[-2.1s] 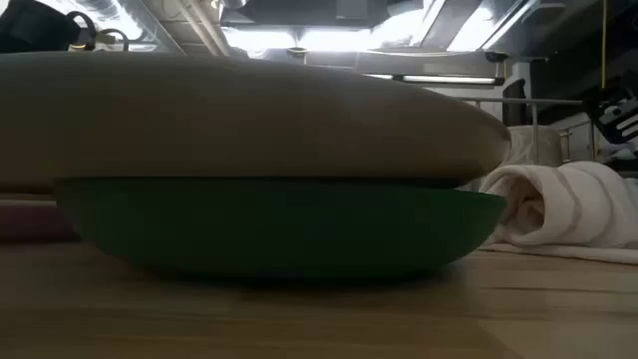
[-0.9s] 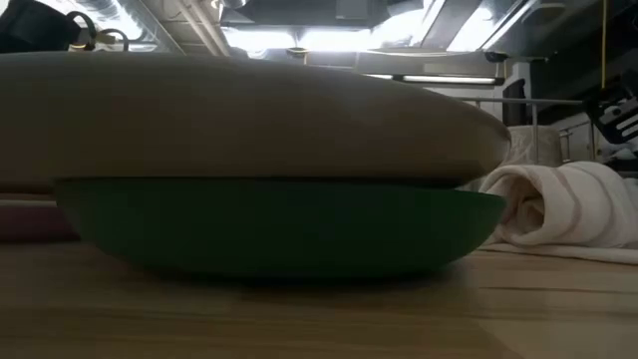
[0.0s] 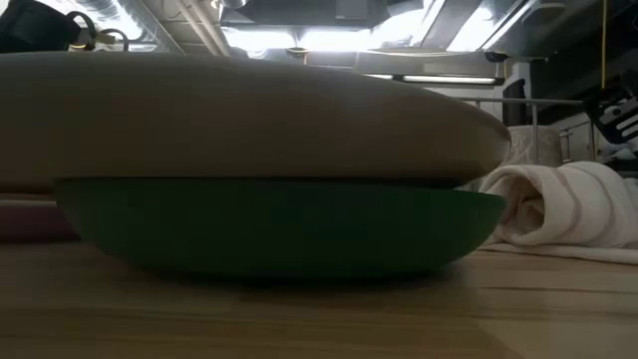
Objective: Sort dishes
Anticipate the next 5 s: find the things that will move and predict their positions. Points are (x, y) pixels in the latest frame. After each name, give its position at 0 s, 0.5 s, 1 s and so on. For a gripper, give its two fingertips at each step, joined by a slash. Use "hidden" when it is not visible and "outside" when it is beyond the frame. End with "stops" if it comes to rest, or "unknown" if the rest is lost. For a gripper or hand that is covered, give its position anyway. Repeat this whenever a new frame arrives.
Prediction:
robot's left gripper: (158, 140)/(159, 135) (158, 140)/(159, 134) (158, 140)/(159, 135) (158, 140)/(159, 135) (158, 140)/(159, 135) (171, 101)/(172, 91) (171, 50)/(165, 36) (164, 0)/outside (164, 2)/outside (169, 20)/(159, 6) (171, 34)/(162, 20)
robot's right gripper: outside outside outside outside outside/(597, 1) outside/(567, 5) outside outside outside outside/(372, 5) (356, 36)/(374, 63)

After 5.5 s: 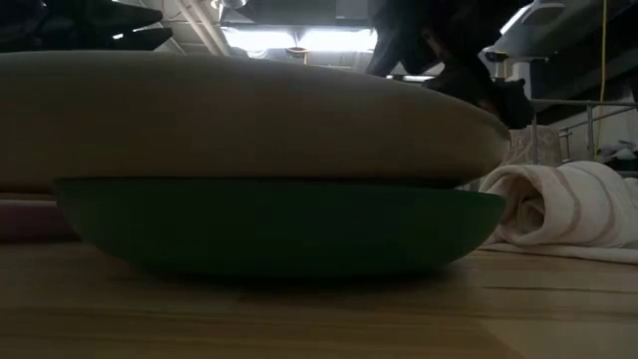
pink plate: hidden hidden hidden hidden hidden (247, 16) (309, 12) (354, 28) (375, 56) (381, 73) (365, 71)
large beige plate: (227, 122) (227, 122) (223, 118) (207, 103) (208, 110) stops
robot's left gripper: (171, 34)/(162, 20) (171, 35)/(162, 21) (171, 37)/(162, 23) (171, 41)/(163, 27) (171, 41)/(163, 27) (171, 39)/(162, 25) (171, 39)/(162, 25) (171, 32)/(161, 18) (199, 19)/(193, 8) outside (295, 22)/(296, 18)
robot's right gripper: (356, 114)/(381, 139) (369, 138)/(395, 160) (367, 181)/(397, 203) (365, 188)/(370, 192) (346, 159)/(348, 162) (333, 47)/(335, 49) outside outside (376, 8)/(376, 7) (377, 31)/(376, 30) (363, 25)/(362, 24)

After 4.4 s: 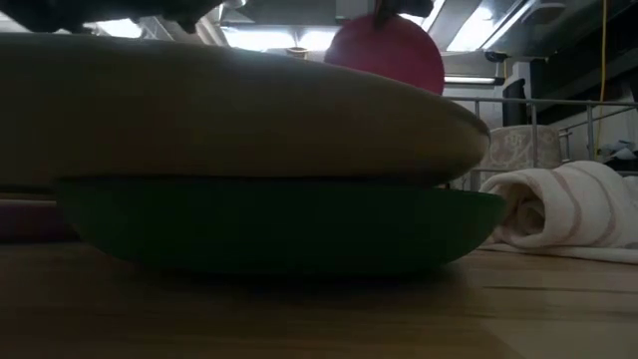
pink plate: (384, 74) (369, 71) (353, 69) (343, 65) (338, 66) (326, 64) (320, 66) (314, 72) (307, 69) (313, 50) (327, 59)
robot's left gripper: outside (291, 20)/(292, 14) (294, 13)/(297, 9) (296, 2)/outside (291, 14)/(295, 12) (289, 18)/(293, 16) (287, 32)/(291, 31) (280, 42)/(280, 41) (270, 31)/(270, 31) (275, 17)/(275, 17) (301, 29)/(301, 30)
robot's right gripper: (378, 29)/(378, 28) (366, 25)/(366, 24) (357, 24)/(357, 23) (353, 21)/(353, 21) (345, 22)/(345, 21) (340, 21)/(340, 20) (335, 21)/(335, 20) (326, 16)/(328, 15) outside outside outside

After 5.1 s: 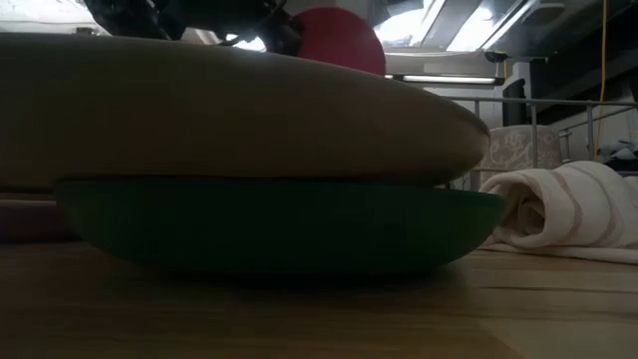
pink plate: (330, 63) (316, 50) (311, 52) (309, 52) (289, 62) (293, 63) (299, 66) (304, 66) (312, 64) (324, 63) (336, 62)
robot's left gripper: (301, 23)/(301, 23) (293, 5)/(293, 5) (293, 6)/(293, 7) outside (290, 8)/(290, 8) (292, 13)/(292, 13) (292, 13)/(294, 15) outside outside outside outside
robot's right gripper: outside outside (348, 14)/(349, 18) (350, 23)/(351, 27) (332, 41)/(332, 45) (328, 41)/(328, 44) (326, 40)/(326, 41) (319, 35)/(319, 36) outside outside (338, 15)/(338, 16)

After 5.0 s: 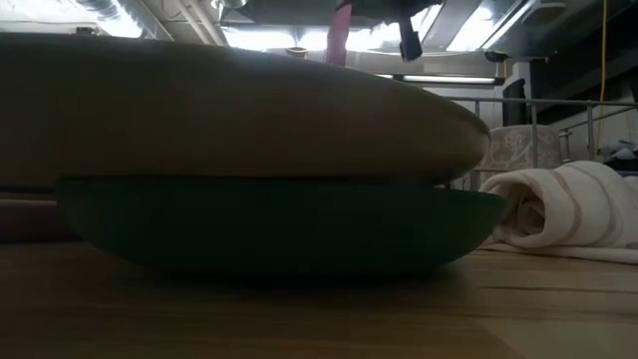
pink plate: (336, 62) (338, 84) hidden hidden (350, 104) (345, 78) (346, 76) (352, 89) (359, 112) (358, 102) (354, 92)
wire dish rack: (508, 162) (507, 162) (506, 162) (513, 161) (524, 160) (526, 160) (523, 160) (518, 161) stops
robot's right gripper: (338, 15)/(338, 16) (339, 36)/(339, 37) (345, 79)/(348, 83) (348, 84)/(349, 86) (341, 65)/(341, 67) (337, 16)/(337, 18) (345, 25)/(346, 27) (352, 48)/(353, 50) (355, 60)/(359, 68) (356, 55)/(357, 57) (356, 45)/(357, 46)

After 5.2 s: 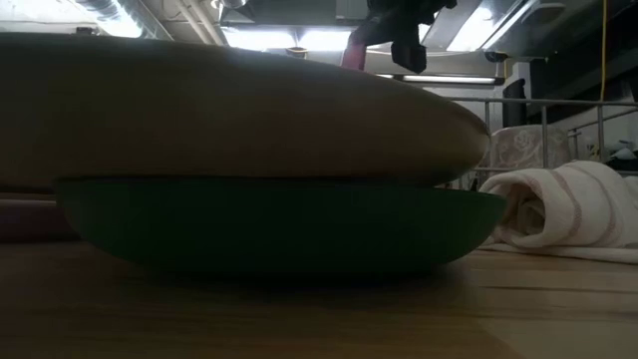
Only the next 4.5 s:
pink plate: (352, 88) (352, 81) (358, 110) hidden hidden hidden hidden hidden hidden hidden
robot's right gripper: (357, 44)/(357, 45) (359, 48)/(360, 49) (358, 85)/(358, 86) (355, 101)/(356, 103) (365, 110)/(368, 118) (390, 93)/(397, 105) (416, 57)/(428, 73) (423, 20)/(437, 42) (424, 98)/(459, 113) (400, 153)/(441, 167)

